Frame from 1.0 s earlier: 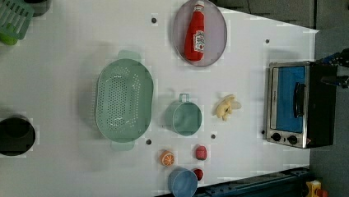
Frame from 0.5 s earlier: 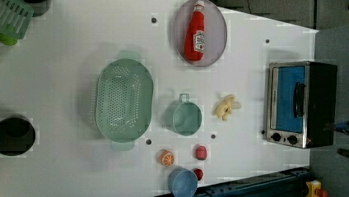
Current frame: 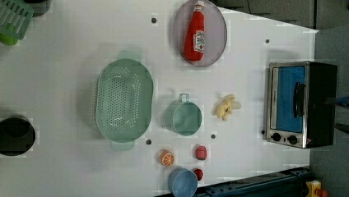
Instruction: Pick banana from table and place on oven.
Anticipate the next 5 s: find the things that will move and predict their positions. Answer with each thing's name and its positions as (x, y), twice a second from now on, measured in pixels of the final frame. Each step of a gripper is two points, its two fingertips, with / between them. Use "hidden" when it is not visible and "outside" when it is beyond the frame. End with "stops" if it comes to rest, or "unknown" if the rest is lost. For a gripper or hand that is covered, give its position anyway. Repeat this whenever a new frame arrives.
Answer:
peeled toy banana: (227, 107) (227, 107) (227, 107) (228, 105) (231, 103) (234, 100) (261, 97) (323, 98) (347, 94) (342, 98) (344, 116)
black robot gripper: (324, 101)/(334, 126) (265, 94)/(277, 114) (236, 94)/(248, 111) (223, 96)/(234, 112) (224, 97)/(233, 109) (224, 99)/(232, 107) (249, 98)/(257, 105) (317, 97)/(324, 103) outside (334, 97)/(345, 104) (338, 113)/(347, 119)

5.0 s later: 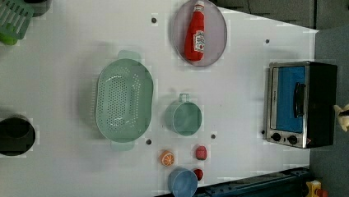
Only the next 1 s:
peeled toy banana: (345, 117) (324, 116) (324, 116)
black robot gripper: (338, 114)/(347, 120) (339, 101)/(347, 123) outside

